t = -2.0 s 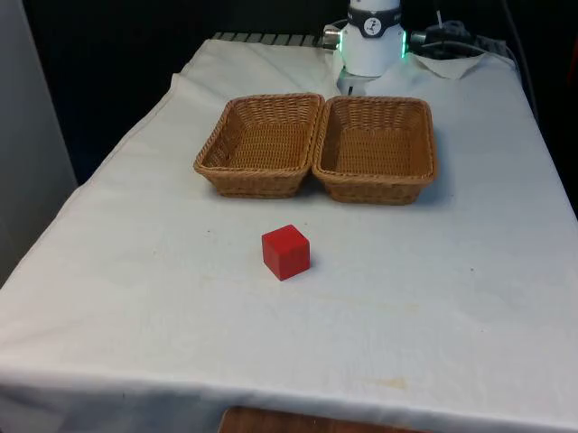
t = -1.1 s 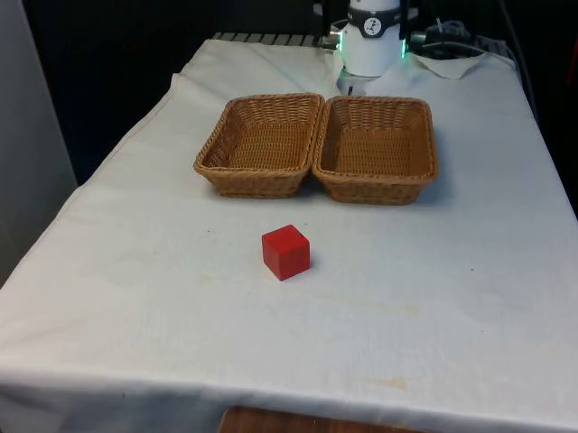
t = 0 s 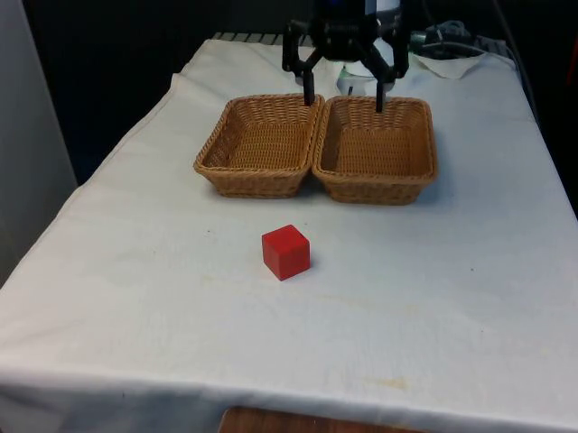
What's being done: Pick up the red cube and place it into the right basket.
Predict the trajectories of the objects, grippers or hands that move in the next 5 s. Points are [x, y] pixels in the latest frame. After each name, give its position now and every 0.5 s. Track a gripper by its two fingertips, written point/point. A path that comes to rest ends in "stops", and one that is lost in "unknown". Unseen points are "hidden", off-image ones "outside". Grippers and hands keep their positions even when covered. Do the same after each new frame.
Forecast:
red cube: [285, 252] [285, 252] [285, 252] [285, 252] [285, 252] [285, 252] [285, 252] [285, 252] [283, 250] [283, 238] [285, 209]
black two-finger gripper: [309, 104]/[379, 111] [303, 137]/[368, 146] [296, 169]/[358, 181] [292, 191]/[347, 207] [277, 216]/[333, 234] [256, 227]/[312, 248] [253, 228]/[303, 252] [254, 233]/[299, 259] [258, 240]/[293, 261] [262, 233]/[292, 249] [263, 205]/[296, 218]

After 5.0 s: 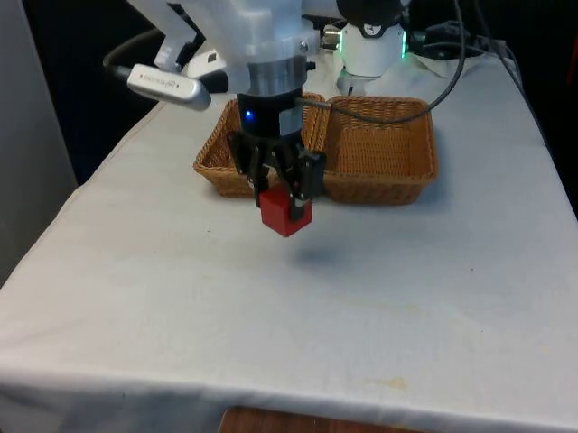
red cube: [285, 209] [284, 187] [288, 159] [293, 136] [299, 118] [300, 108] [293, 104] [288, 105] [278, 112] [265, 118] [262, 126]
black two-finger gripper: [263, 205]/[296, 218] [260, 185]/[296, 198] [264, 157]/[300, 166] [269, 135]/[306, 143] [274, 118]/[312, 124] [276, 108]/[314, 114] [270, 103]/[307, 109] [266, 104]/[302, 111] [258, 111]/[292, 117] [246, 117]/[278, 123] [243, 124]/[275, 131]

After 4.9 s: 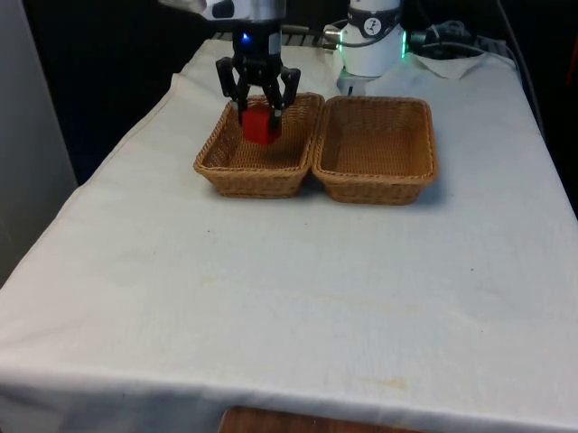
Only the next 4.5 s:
red cube: [262, 124] [265, 133] [244, 148] stops
black two-finger gripper: [243, 123]/[275, 130] [246, 130]/[278, 136] [239, 123]/[287, 133] [239, 115]/[290, 121] [246, 106]/[301, 108] [276, 106]/[334, 105] [313, 105]/[375, 104] [323, 98]/[387, 96] [334, 91]/[398, 89] [340, 88]/[406, 85]

